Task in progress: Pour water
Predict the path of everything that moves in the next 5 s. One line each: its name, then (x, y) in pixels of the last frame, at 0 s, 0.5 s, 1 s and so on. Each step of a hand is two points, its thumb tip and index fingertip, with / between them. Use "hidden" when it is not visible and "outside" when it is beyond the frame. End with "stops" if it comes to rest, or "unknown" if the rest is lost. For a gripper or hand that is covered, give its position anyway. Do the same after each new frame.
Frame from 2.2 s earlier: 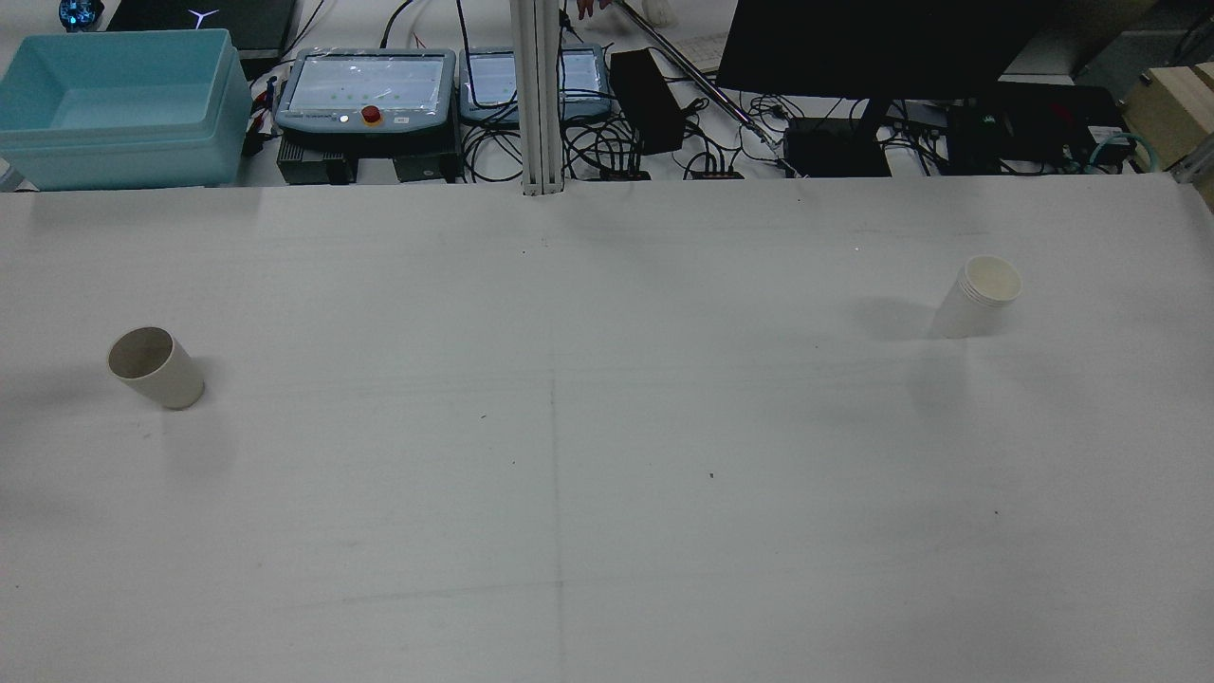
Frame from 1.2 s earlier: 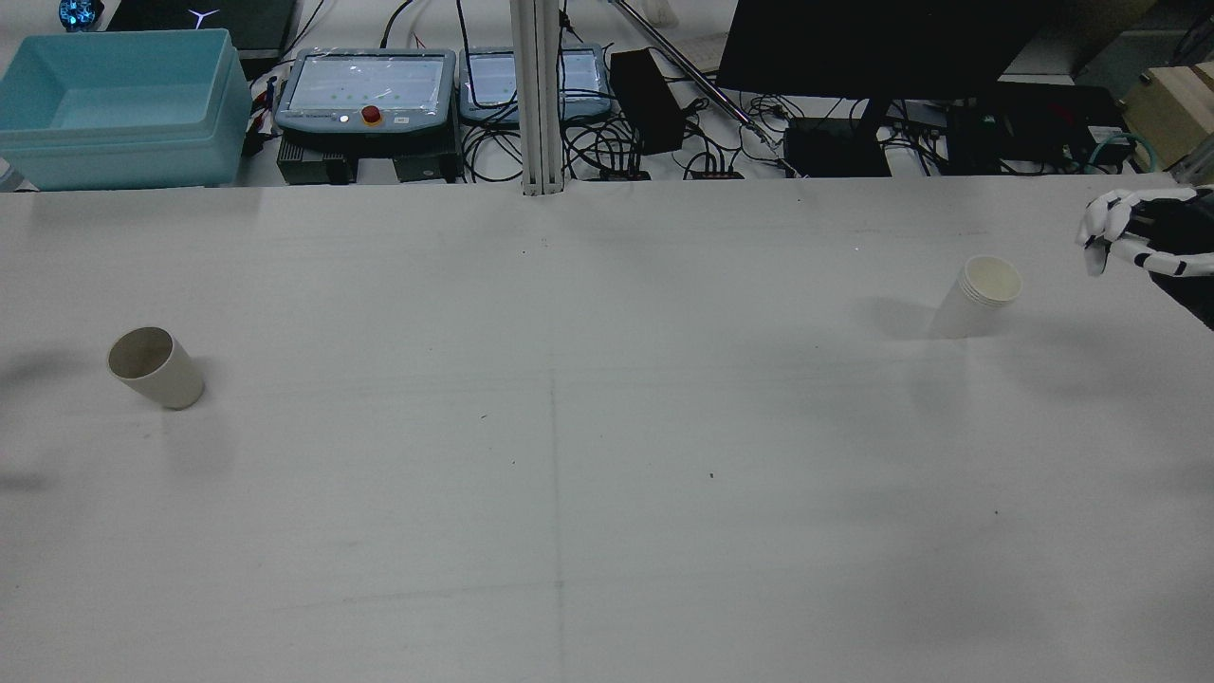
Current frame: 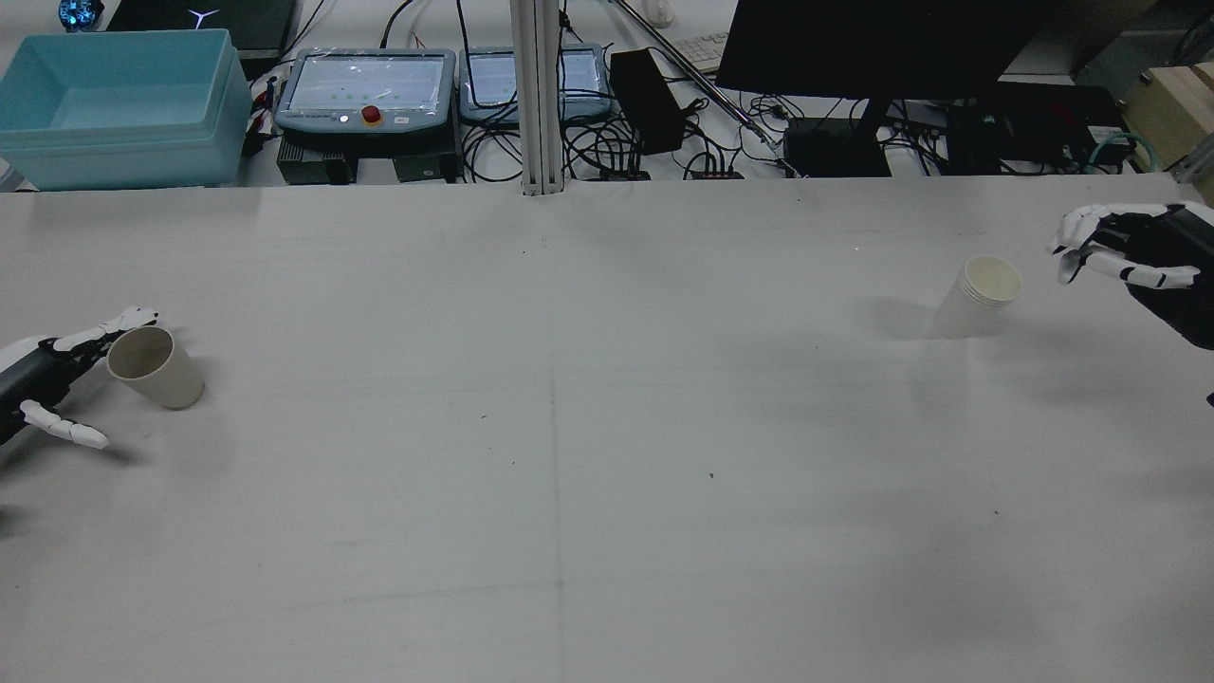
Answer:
beige paper cup: (156, 368) (156, 368) (156, 368) (156, 368) (157, 363) (154, 350) (148, 341) (144, 336) (153, 336) stops
left robot hand: (106, 444)/(159, 313) (140, 421)/(179, 305) (156, 412)/(193, 296) (161, 413)/(200, 309) (174, 405)/(198, 328) (186, 383)/(196, 330) (186, 368)/(195, 323) (184, 363)/(190, 317) (193, 361)/(198, 318) stops
right robot hand: (1089, 260)/(1064, 283) (1089, 258)/(1064, 281) (1093, 258)/(1065, 279) (1095, 258)/(1067, 279) (1096, 258)/(1068, 279) (1097, 258)/(1066, 275) (1107, 278)/(1072, 263) (1122, 313)/(1086, 249) (1084, 322)/(1066, 246) (1027, 336)/(1019, 255) (1011, 345)/(1007, 266)

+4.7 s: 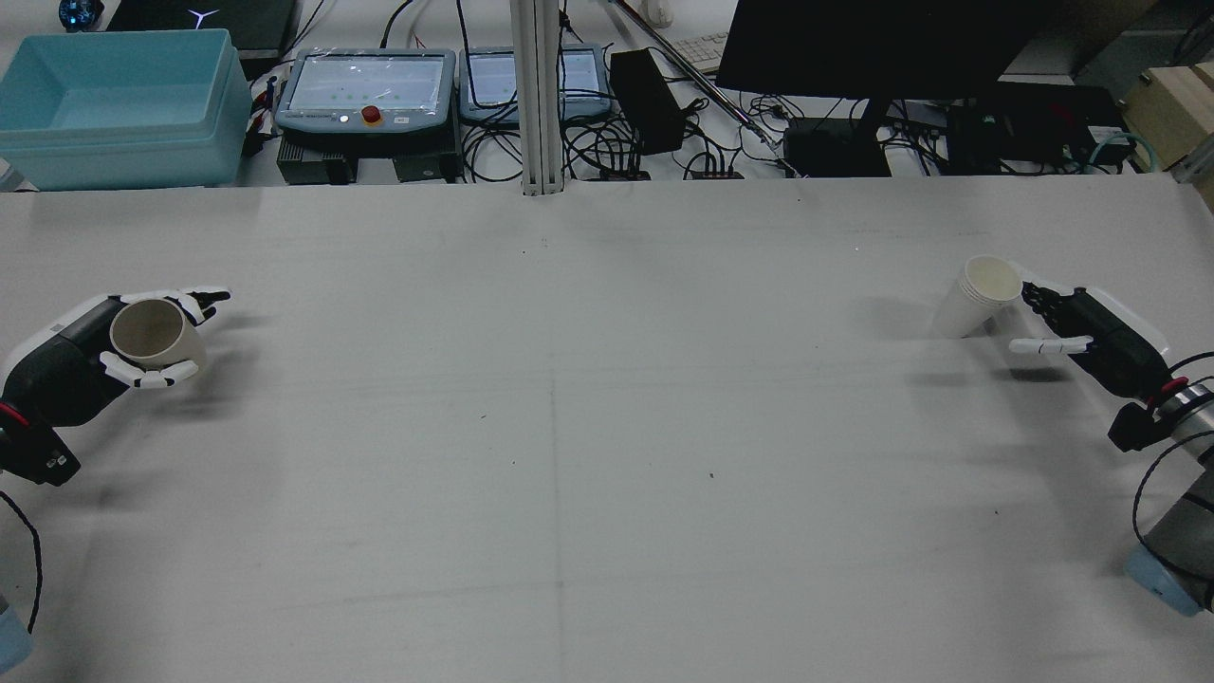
beige paper cup: (156, 340) (159, 337) (163, 334) (167, 329) (175, 322) (178, 319) (188, 312) (287, 325) (393, 369) (437, 379) (461, 368)
white paper cup: (977, 298) (977, 298) (977, 298) (977, 298) (977, 299) (975, 304) (1008, 259) (1061, 158) (1049, 36) hidden (707, 92)
left robot hand: (195, 366)/(201, 321) (199, 363)/(205, 318) (203, 361)/(208, 315) (207, 355)/(213, 312) (215, 348)/(223, 305) (218, 346)/(225, 304) (226, 339)/(236, 294) (322, 357)/(333, 310) (423, 409)/(437, 359) (465, 419)/(481, 369) (490, 407)/(507, 360)
right robot hand: (1009, 347)/(1005, 268) (1012, 344)/(1009, 265) (1014, 340)/(1013, 262) (994, 332)/(995, 254) (971, 324)/(968, 254) (945, 331)/(940, 291) (971, 289)/(963, 248) (1009, 199)/(998, 157) (988, 89)/(973, 49) outside (730, 156)/(681, 51)

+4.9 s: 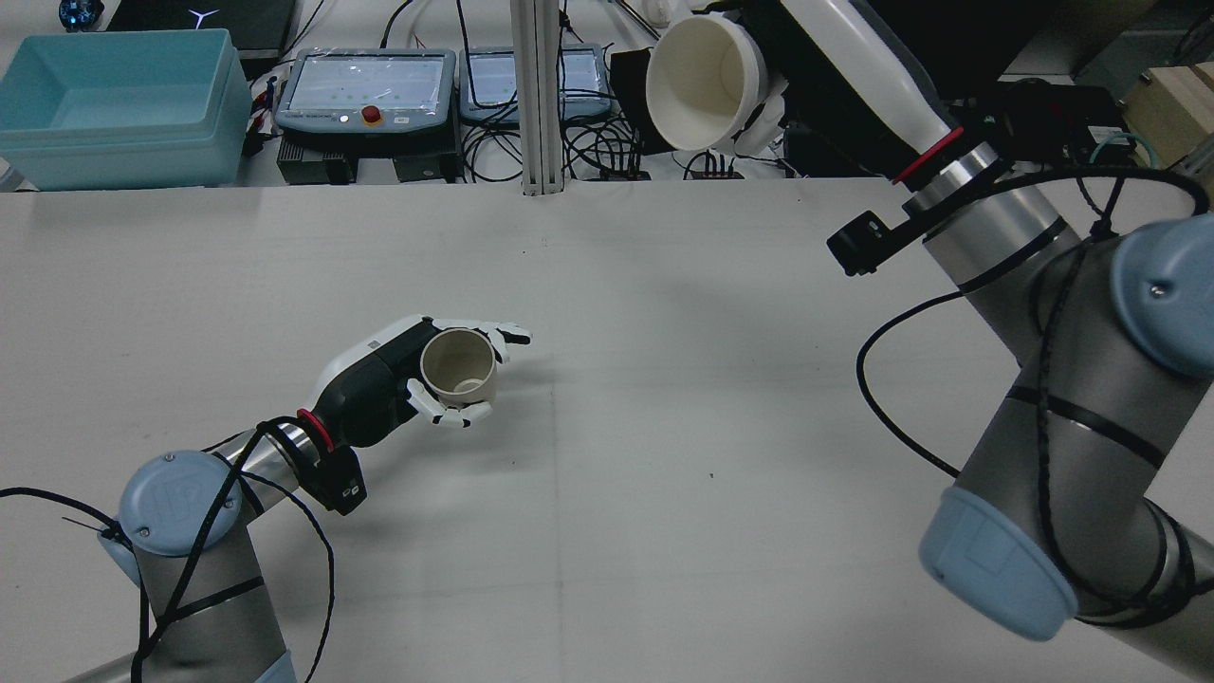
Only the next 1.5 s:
beige paper cup: (461, 368) (462, 365) (451, 373) (398, 388)
white paper cup: (713, 82) (661, 170) (683, 196) (854, 139)
left robot hand: (489, 408)/(506, 360) (492, 404)/(509, 356) (481, 412)/(497, 362) (427, 427)/(442, 377)
right robot hand: (736, 148)/(687, 42) (686, 219)/(640, 121) (700, 244)/(662, 143) (833, 201)/(804, 116)

